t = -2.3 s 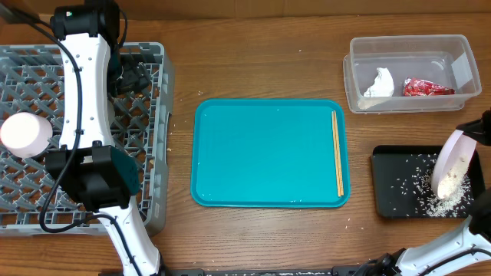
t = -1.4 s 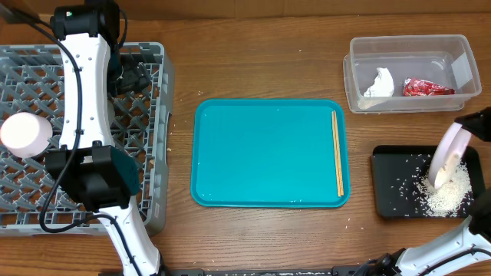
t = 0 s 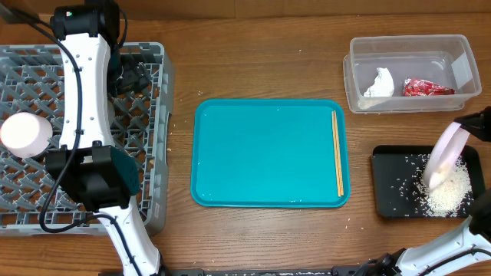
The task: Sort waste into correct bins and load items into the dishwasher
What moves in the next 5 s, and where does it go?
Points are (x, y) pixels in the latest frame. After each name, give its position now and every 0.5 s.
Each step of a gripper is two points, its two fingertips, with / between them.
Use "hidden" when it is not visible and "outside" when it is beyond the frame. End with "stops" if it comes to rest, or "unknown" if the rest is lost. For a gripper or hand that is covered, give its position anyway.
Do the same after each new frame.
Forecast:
pale pink plate: (446, 156) (446, 142) (446, 128) (394, 124) (308, 125) (235, 131) (216, 149) stops
robot's left gripper: (97, 108)/(136, 94) (97, 108)/(136, 94) (97, 108)/(136, 94) (97, 108)/(136, 94) (97, 108)/(136, 94) (97, 108)/(136, 94) (97, 108)/(136, 94) (97, 108)/(136, 94) (98, 101)/(136, 85) (175, 106)/(207, 85) (233, 135)/(269, 141)
robot's right gripper: (455, 120)/(455, 121) (457, 112)/(457, 112) (455, 107)/(455, 107) (429, 93)/(429, 93) (294, 100)/(294, 100) (211, 137)/(214, 137) (217, 142)/(232, 142) (355, 66)/(393, 94) (426, 72)/(456, 111) stops

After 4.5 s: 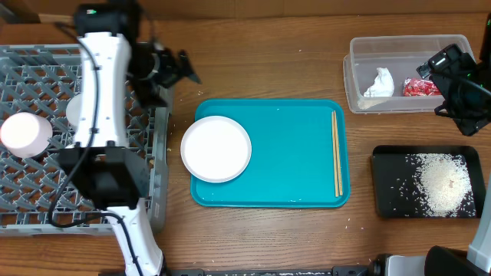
pale pink plate: (216, 149) (216, 149) (216, 149) (212, 120) (208, 91) (176, 61) (159, 50) (158, 73) (153, 94) stops
robot's left gripper: (175, 106)/(207, 85) (233, 135)/(269, 141) (240, 146)/(257, 149) (247, 152)/(247, 152) (252, 114)/(252, 114) (199, 62)/(200, 62) (172, 57)/(172, 57) (165, 71)/(165, 71) (143, 81)/(158, 72) (115, 96)/(144, 90) (128, 163)/(162, 157)

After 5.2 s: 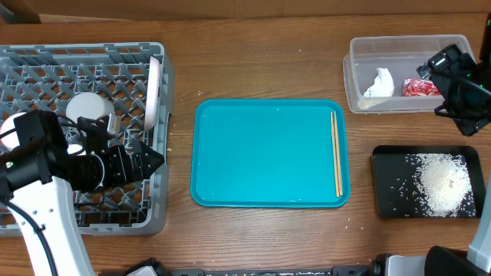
wooden chopstick: (338, 153) (338, 153) (338, 153) (338, 153) (338, 153) (318, 152) (297, 150) (277, 146) (263, 134) (258, 128) (256, 126)
wooden chopstick: (335, 153) (335, 153) (335, 153) (335, 153) (335, 153) (314, 151) (292, 149) (272, 145) (258, 133) (254, 127) (253, 125)
robot's left gripper: (131, 170)/(163, 160) (138, 180)/(165, 155) (134, 181)/(161, 155) (132, 186)/(160, 159) (131, 186)/(159, 160) (130, 186)/(159, 160) (129, 186)/(158, 159) (131, 185)/(160, 159) (197, 157)/(224, 160) (226, 127)/(242, 132) (233, 125)/(247, 135)
robot's right gripper: (426, 73)/(456, 112) (417, 77)/(446, 116) (356, 126)/(384, 142) (323, 151)/(352, 161) (311, 150)/(339, 154) (313, 152)/(339, 155) (295, 157)/(310, 160) (242, 183)/(257, 185) (310, 98)/(341, 114) (339, 89)/(370, 110) (339, 89)/(370, 110)

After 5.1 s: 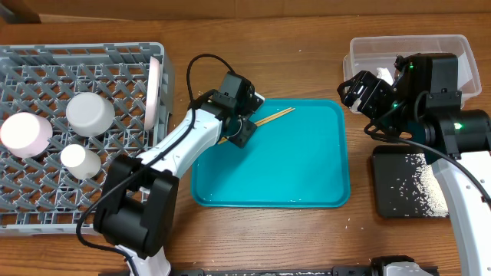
wooden chopstick: (256, 126) (258, 129) (259, 131) (259, 132) (259, 131) (259, 131) (260, 132) (261, 132) (229, 122) (175, 104) (121, 86)
robot's left gripper: (234, 125)/(248, 135) (238, 129)/(250, 139) (240, 132)/(249, 140) (243, 131)/(252, 138) (249, 126)/(258, 132) (245, 136)/(255, 143) (245, 137)/(253, 145) (246, 143)/(250, 145) (264, 142)/(264, 142) (209, 82)/(209, 82) (111, 98)/(111, 98)

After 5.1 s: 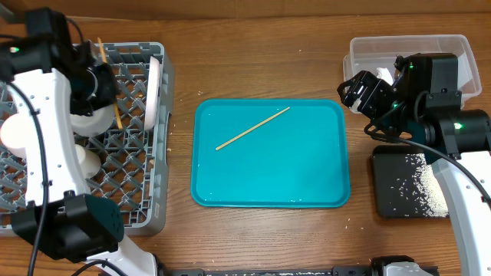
pale pink plate: (153, 94) (153, 94) (153, 94) (153, 94) (153, 94) (151, 99) (151, 103) stops
wooden chopstick: (110, 83) (125, 106) (129, 106) (129, 105) (137, 119) (140, 125) (140, 125) hidden hidden hidden (140, 125)
robot's left gripper: (116, 102)/(116, 102) (128, 125)/(128, 125) (129, 121)/(129, 121) (124, 119)/(124, 119) (106, 118)/(144, 114) (125, 111)/(159, 103) (120, 97)/(157, 90) (193, 115)/(222, 120) (242, 121)/(258, 130) (243, 133)/(254, 141) (246, 140)/(246, 140)

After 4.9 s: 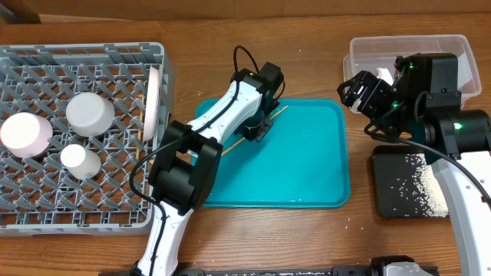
wooden chopstick: (253, 131) (253, 116) hidden (108, 80) (123, 98) (131, 102) stops
robot's left gripper: (246, 136)/(248, 137) (251, 118)/(251, 118) (139, 53)/(139, 53) (112, 84)/(112, 84) (120, 107)/(132, 106) (110, 117)/(148, 114) (95, 105)/(141, 101) (109, 157)/(159, 158) (136, 229)/(188, 245) (136, 231)/(188, 247) (154, 206)/(198, 228)

